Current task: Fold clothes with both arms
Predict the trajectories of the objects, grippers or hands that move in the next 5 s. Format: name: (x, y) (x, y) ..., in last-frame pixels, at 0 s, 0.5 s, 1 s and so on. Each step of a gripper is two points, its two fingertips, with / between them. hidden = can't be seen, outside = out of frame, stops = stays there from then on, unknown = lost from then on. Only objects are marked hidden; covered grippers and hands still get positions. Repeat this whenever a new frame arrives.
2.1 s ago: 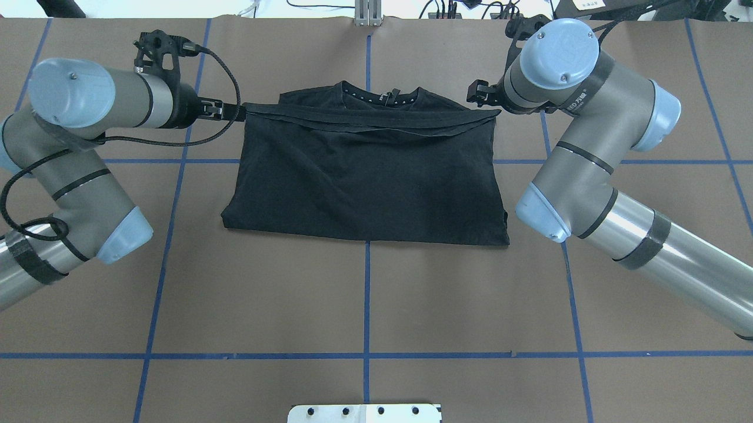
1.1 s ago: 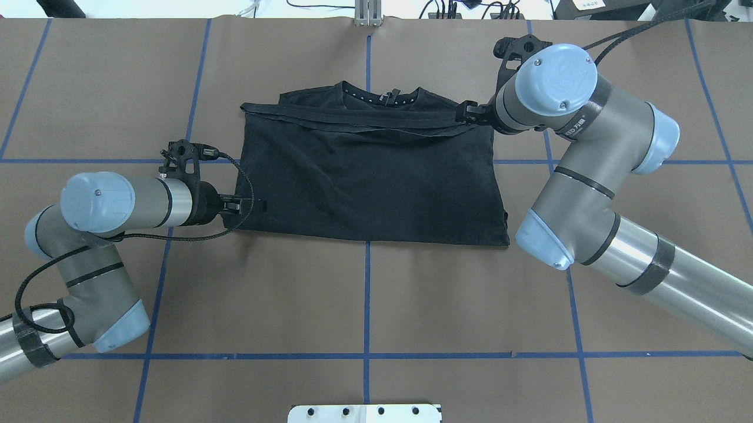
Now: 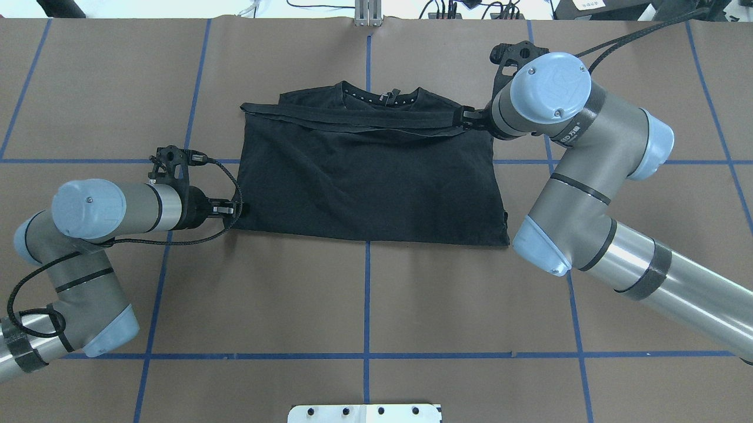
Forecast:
black t-shirt: (367, 168) (362, 171) (356, 173) (351, 176) (303, 161) (283, 147) stops
robot's left gripper: (228, 205)/(249, 208) (233, 208)/(249, 211) (232, 220)/(233, 220) (193, 217)/(193, 217) (161, 124)/(162, 124) (159, 60)/(166, 63) (116, 50)/(149, 66) (101, 57)/(139, 74) stops
robot's right gripper: (467, 126)/(513, 131) (467, 128)/(512, 132) (466, 129)/(511, 133) (458, 133)/(503, 138) (449, 140)/(494, 144) (443, 143)/(488, 148) (411, 139)/(455, 146) (367, 125)/(406, 135) (359, 127)/(391, 135) (362, 130)/(391, 136) (367, 132)/(389, 137)

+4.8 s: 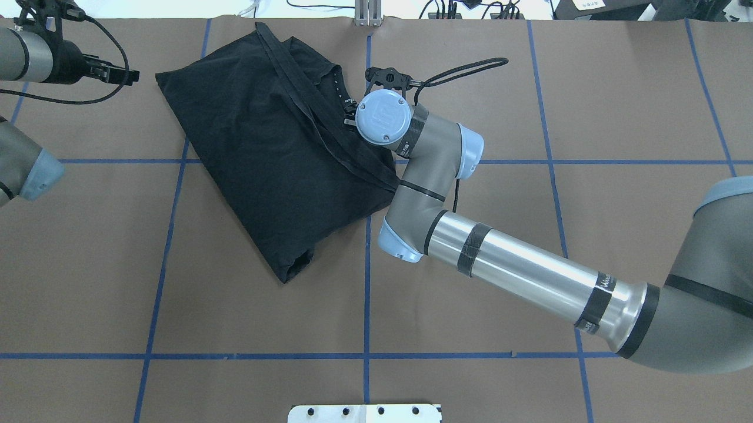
black t-shirt: (280, 143) (280, 143) (281, 144) (299, 158) (316, 183) (328, 199) (337, 206) (346, 213) stops
robot's right gripper: (365, 131)/(390, 137) (370, 133)/(386, 137) (376, 137)/(377, 137) (389, 156)/(389, 156) (402, 220)/(403, 220) (418, 251)/(419, 251) (427, 257)/(433, 257) (377, 239)/(420, 240) (354, 228)/(394, 229) (376, 234)/(382, 233) (406, 231)/(406, 231)

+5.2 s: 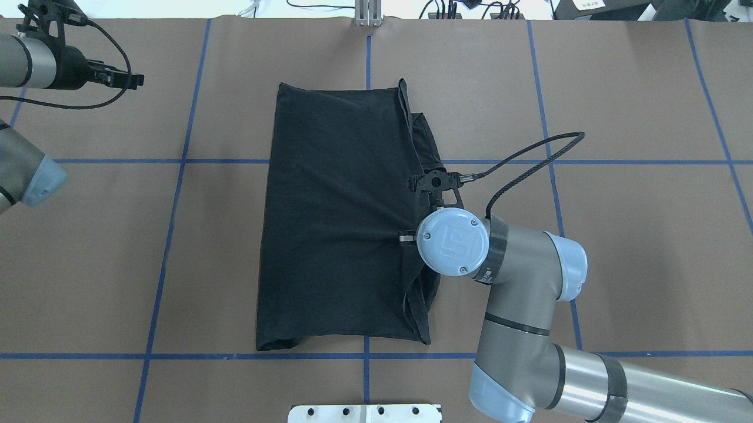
robot's left gripper: (105, 67)/(142, 80) (105, 68)/(143, 81) (106, 69)/(143, 82) (106, 70)/(143, 83) (107, 70)/(144, 83) (108, 71)/(145, 83) (115, 75)/(151, 86) (148, 91)/(183, 98) (218, 165)/(252, 166) (267, 259)/(309, 256) (262, 306)/(305, 303)
robot's right gripper: (429, 235)/(429, 235) (437, 237)/(444, 237) (402, 252)/(442, 250) (395, 293)/(438, 292) (415, 305)/(427, 305) (438, 298)/(439, 298) (455, 310)/(458, 310) (434, 281)/(468, 280) (437, 246)/(487, 244) (462, 249)/(511, 246) (487, 258)/(534, 253)

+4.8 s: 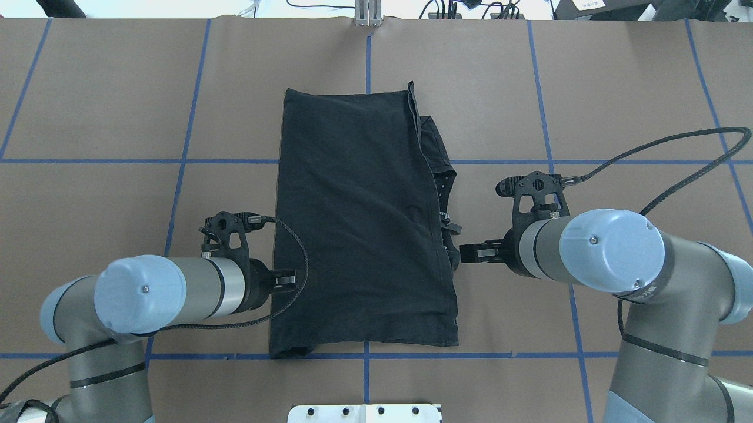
robot's left gripper: (270, 295)/(314, 292) (254, 316)/(297, 313) (259, 335)/(300, 332) (265, 343)/(299, 340) (272, 344)/(296, 341) (271, 344)/(295, 341) (274, 345)/(293, 343) (283, 346)/(284, 346) stops
robot's right gripper: (480, 255)/(529, 251) (489, 258)/(536, 253) (490, 258)/(537, 253) (487, 257)/(534, 252) (487, 258)/(534, 253) (487, 258)/(534, 253) (487, 258)/(534, 253) (487, 258)/(534, 253) (480, 257)/(527, 255) (434, 260)/(477, 265) (429, 264)/(466, 269)

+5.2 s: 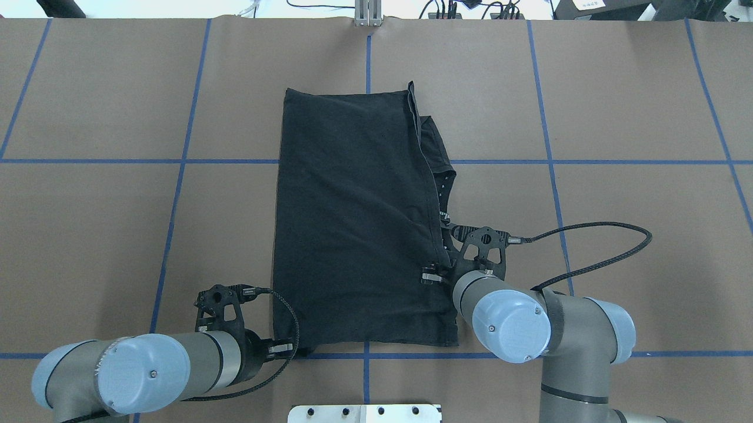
black t-shirt: (361, 221) (361, 221) (361, 221) (361, 221) (364, 242) (367, 263) (370, 277) (371, 254) (370, 222) (366, 206) (369, 204)
robot's left gripper: (285, 345)/(285, 345) (285, 345)/(285, 345) (285, 345)/(285, 345) (285, 345)/(285, 345) (288, 346)/(288, 346) (275, 360)/(275, 359) (260, 375)/(260, 375) (284, 301)/(285, 301) (273, 210)/(274, 210) (276, 151)/(276, 151) (291, 140)/(292, 140)
robot's right gripper: (434, 267)/(461, 270) (439, 269)/(461, 271) (443, 270)/(453, 271) (444, 270)/(451, 271) (443, 272)/(445, 273) (446, 305)/(447, 305) (454, 318)/(456, 319) (443, 265)/(444, 265) (450, 234)/(451, 234) (445, 207)/(446, 207) (447, 198)/(448, 198)

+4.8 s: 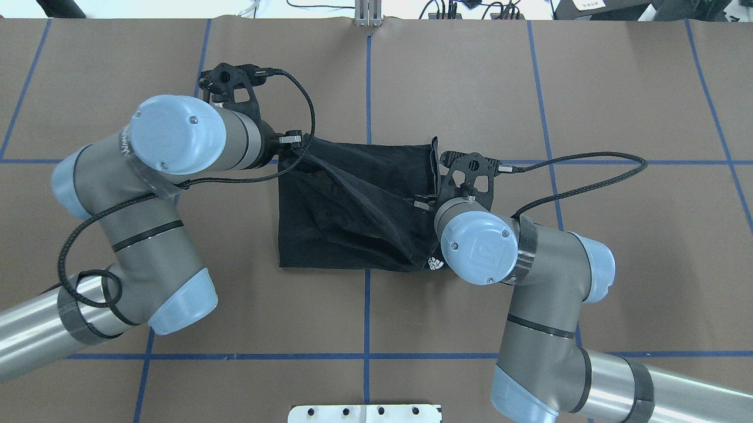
black t-shirt: (367, 206) (372, 202) (379, 195) stops
robot's left gripper: (285, 144)/(285, 144) (296, 135)/(296, 135) (307, 131)/(308, 131) (303, 124)/(318, 123) (253, 122)/(295, 125) (240, 127)/(282, 131) (239, 128)/(281, 131) (238, 128)/(281, 131) (238, 128)/(280, 132) (238, 129)/(281, 132) (226, 135)/(270, 140)
robot's right gripper: (445, 200)/(446, 200) (451, 196)/(452, 196) (452, 190)/(461, 191) (432, 174)/(472, 178) (405, 153)/(450, 158) (393, 187)/(439, 190) (411, 202)/(431, 202) (441, 166)/(442, 166) (437, 141)/(439, 141) (418, 126)/(453, 125) (446, 121)/(492, 118)

